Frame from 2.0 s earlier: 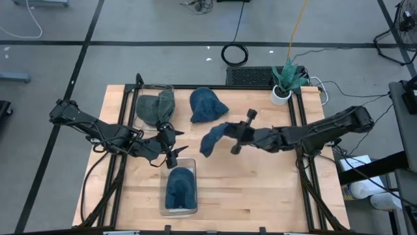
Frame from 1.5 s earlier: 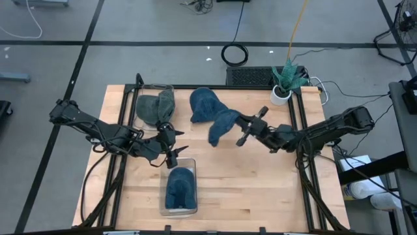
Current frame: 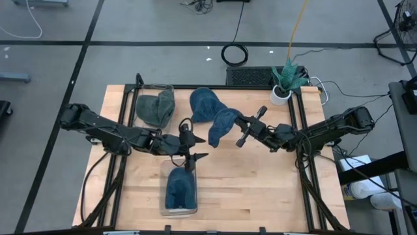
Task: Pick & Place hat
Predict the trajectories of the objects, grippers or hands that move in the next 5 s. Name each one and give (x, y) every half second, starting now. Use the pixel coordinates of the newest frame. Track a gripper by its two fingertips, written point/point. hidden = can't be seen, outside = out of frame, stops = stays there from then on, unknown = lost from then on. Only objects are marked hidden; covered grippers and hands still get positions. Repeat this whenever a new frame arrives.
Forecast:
blue baseball cap: (223, 125) (223, 125) (222, 125) (222, 124) (222, 125) (222, 126) (219, 125) (215, 124) (211, 123) (199, 145) (188, 167)
robot's left gripper: (206, 142)/(208, 154) (210, 134)/(213, 147) (222, 130)/(225, 143) (218, 119)/(224, 131) (218, 110)/(224, 121) (219, 109)/(225, 120) (223, 117)/(228, 126) (217, 119)/(217, 119) (202, 117)/(202, 117) (186, 134)/(186, 134) (176, 163)/(176, 163)
robot's right gripper: (233, 113)/(233, 113) (233, 112)/(233, 112) (233, 112)/(233, 112) (233, 112)/(233, 112) (233, 112)/(233, 112) (232, 113)/(232, 113) (232, 113)/(232, 113) (231, 115)/(231, 115) (223, 133)/(225, 124) stops

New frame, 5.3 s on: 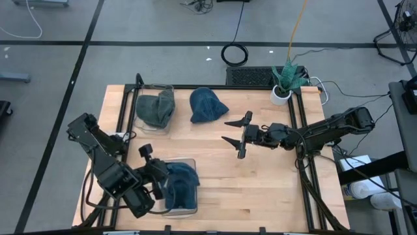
blue baseball cap: (180, 181) (180, 181) (180, 181) (180, 181) (180, 181) (180, 181) (180, 181) (179, 184) (180, 188) (181, 192) (181, 194)
robot's left gripper: (173, 164)/(173, 164) (171, 163)/(171, 164) (171, 164)/(171, 164) (171, 164)/(171, 164) (171, 164)/(171, 165) (174, 164)/(174, 164) (173, 163)/(173, 163) (177, 174)/(177, 174) (179, 188)/(179, 188) (180, 204)/(180, 204) (177, 201)/(175, 208)

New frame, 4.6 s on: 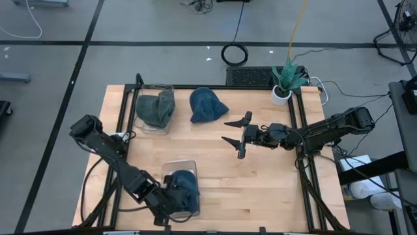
robot's left gripper: (180, 205)/(179, 206) (177, 200)/(175, 209) (174, 198)/(170, 209) (187, 190)/(185, 197) (188, 196)/(187, 201) (184, 195)/(184, 195) (192, 191)/(192, 191) (192, 194)/(192, 195) (192, 189)/(192, 189) (181, 181)/(181, 181) (184, 183)/(184, 183)

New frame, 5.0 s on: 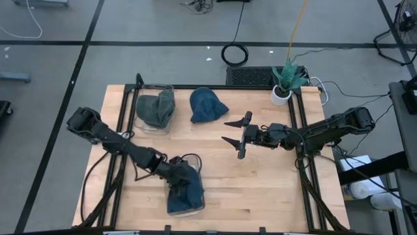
robot's left gripper: (184, 183)/(184, 183) (187, 178)/(187, 178) (194, 190)/(194, 190) (194, 187)/(194, 187) (194, 186)/(194, 187) (190, 167)/(190, 168) (181, 135)/(183, 140) (179, 125)/(184, 136) (180, 128)/(184, 138) (182, 127)/(187, 138) (183, 126)/(188, 137)
robot's right gripper: (221, 135)/(224, 123) (221, 134)/(224, 122) (221, 133)/(224, 121) (221, 133)/(224, 121) (221, 133)/(224, 121) (222, 130)/(226, 119) (228, 115)/(231, 105) (228, 115)/(227, 106) (226, 114)/(224, 105) (223, 110)/(222, 105) (223, 106)/(223, 106)

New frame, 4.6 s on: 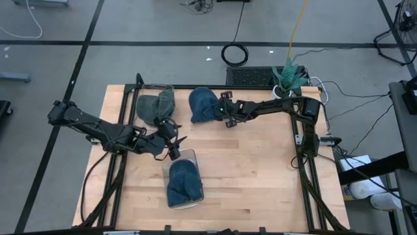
blue baseball cap: (206, 106) (209, 113) (212, 121) (219, 118) (223, 116) (222, 119) (221, 123) (220, 126) (219, 129) (215, 133) (209, 138)
robot's left gripper: (183, 126)/(187, 137) (183, 126)/(188, 137) (182, 127)/(187, 137) (183, 127)/(188, 137) (194, 132)/(198, 142) (199, 129)/(203, 139) (193, 120)/(198, 129) (201, 128)/(205, 138) (204, 139)/(204, 140) (195, 142)/(195, 142) (187, 151)/(187, 151)
robot's right gripper: (223, 109)/(222, 105) (222, 107)/(222, 106) (224, 107)/(224, 107) (237, 110)/(237, 110) (239, 105)/(239, 105) (238, 106)/(238, 106) (235, 118)/(235, 118) (236, 121)/(236, 121) (234, 126)/(234, 126) (241, 109)/(247, 103) (231, 129)/(234, 120)

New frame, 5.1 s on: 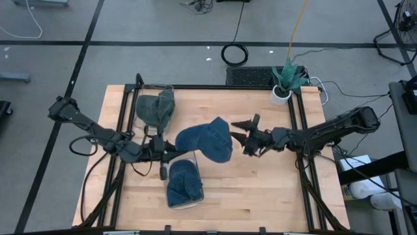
blue baseball cap: (207, 139) (209, 143) (211, 147) (211, 145) (209, 139) (211, 143) (224, 155) (228, 149) (209, 112) (214, 110) (210, 113)
robot's left gripper: (187, 150)/(187, 151) (191, 153)/(191, 153) (191, 153)/(191, 153) (191, 152)/(191, 153) (192, 144)/(192, 149) (192, 142)/(192, 149) (193, 139)/(193, 147) (190, 135)/(191, 143) (202, 130)/(204, 136) (204, 121)/(210, 129) (214, 121)/(221, 131)
robot's right gripper: (229, 132)/(231, 124) (227, 131)/(231, 129) (227, 147)/(231, 146) (229, 147)/(230, 146) (226, 129)/(226, 129) (227, 135)/(227, 135) (236, 148)/(236, 148) (230, 141)/(230, 141) (223, 105)/(223, 105) (220, 96)/(220, 96) (217, 95)/(217, 95)

